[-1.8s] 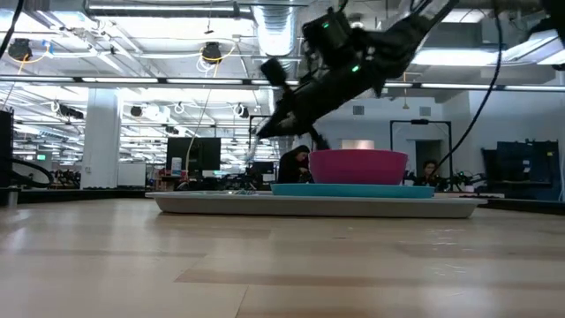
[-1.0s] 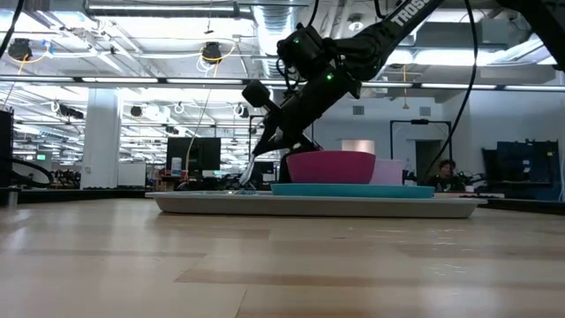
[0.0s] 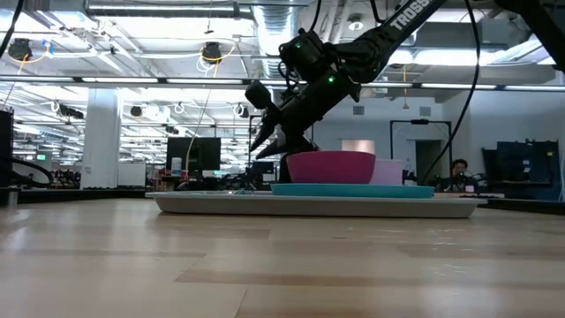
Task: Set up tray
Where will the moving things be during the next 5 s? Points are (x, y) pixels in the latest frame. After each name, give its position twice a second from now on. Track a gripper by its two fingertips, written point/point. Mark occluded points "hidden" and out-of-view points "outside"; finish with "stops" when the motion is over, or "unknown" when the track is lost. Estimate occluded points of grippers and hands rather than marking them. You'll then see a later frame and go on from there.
robot's left gripper: outside outside outside (245, 96)/(251, 96) (252, 162)/(258, 163) (250, 177)/(256, 178) (244, 181)/(250, 183) (240, 187)/(247, 189) (237, 208)/(244, 210) (250, 199)/(253, 200) (241, 196)/(244, 196)
robot's right gripper: (250, 150)/(256, 156) (235, 130)/(242, 141) (277, 37)/(284, 57) (404, 10)/(406, 28) (471, 48)/(471, 60) (493, 102)/(493, 110) (496, 113)/(494, 119) stops

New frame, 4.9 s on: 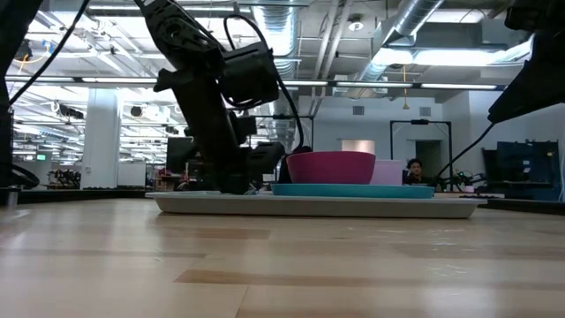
pink bowl: (331, 170) (331, 170) (331, 170) (331, 170) (332, 170) (334, 170) (338, 170) (342, 170) stops
robot's left gripper: (242, 199)/(245, 199) (241, 193)/(245, 192) (257, 169)/(260, 168) (254, 164)/(257, 164) (245, 201)/(250, 200) (245, 202)/(254, 201) (246, 201)/(254, 201) (253, 177)/(261, 178) (261, 173)/(268, 174) (246, 187)/(254, 189) (249, 189)/(261, 191)
robot's right gripper: (492, 115)/(491, 121) (492, 115)/(491, 120) (492, 115)/(491, 120) (492, 115)/(491, 120) (477, 120)/(476, 123) (453, 123)/(453, 123) (439, 118)/(438, 118) stops

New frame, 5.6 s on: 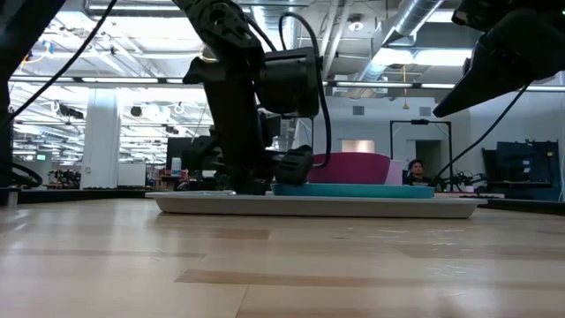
robot's left gripper: (250, 202)/(256, 204) (238, 190)/(243, 191) (236, 172)/(241, 172) (242, 187)/(251, 189) (240, 189)/(249, 191) (243, 156)/(252, 159) (260, 32)/(265, 32) outside outside (170, 27)/(162, 20) (166, 76)/(161, 70)
robot's right gripper: (437, 116)/(435, 116) (436, 115)/(434, 114) (436, 114)/(434, 114) (435, 114)/(434, 114) (435, 114)/(434, 114) (433, 113)/(432, 113) (418, 60)/(416, 65) (427, 18)/(422, 31) outside outside outside

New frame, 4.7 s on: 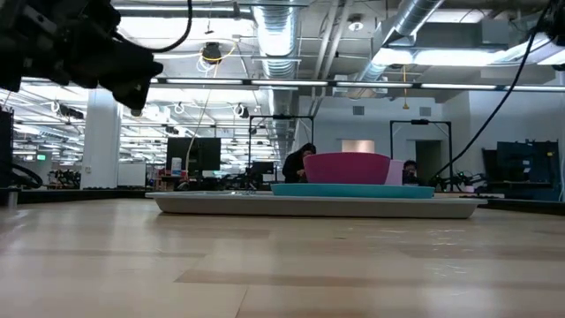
robot's left gripper: (167, 60)/(160, 54) (160, 55)/(154, 48) (162, 37)/(156, 30) (162, 43)/(156, 37) (160, 61)/(154, 55) (164, 70)/(159, 65) (167, 103)/(165, 99) (157, 132)/(156, 128) (152, 141)/(151, 139) stops
robot's right gripper: outside outside outside outside outside (506, 9)/(477, 27) (483, 41)/(461, 54) (482, 42)/(460, 55) (480, 6)/(458, 22) outside/(458, 13) outside/(458, 12)

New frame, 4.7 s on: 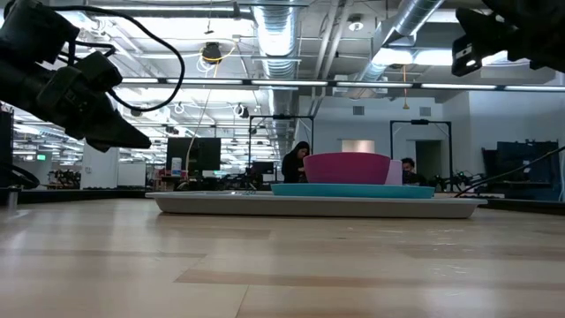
robot's left gripper: (152, 142)/(150, 139) (152, 142)/(150, 139) (152, 142)/(150, 139) (152, 140)/(151, 138) (156, 98)/(154, 94) (153, 75)/(151, 69) stops

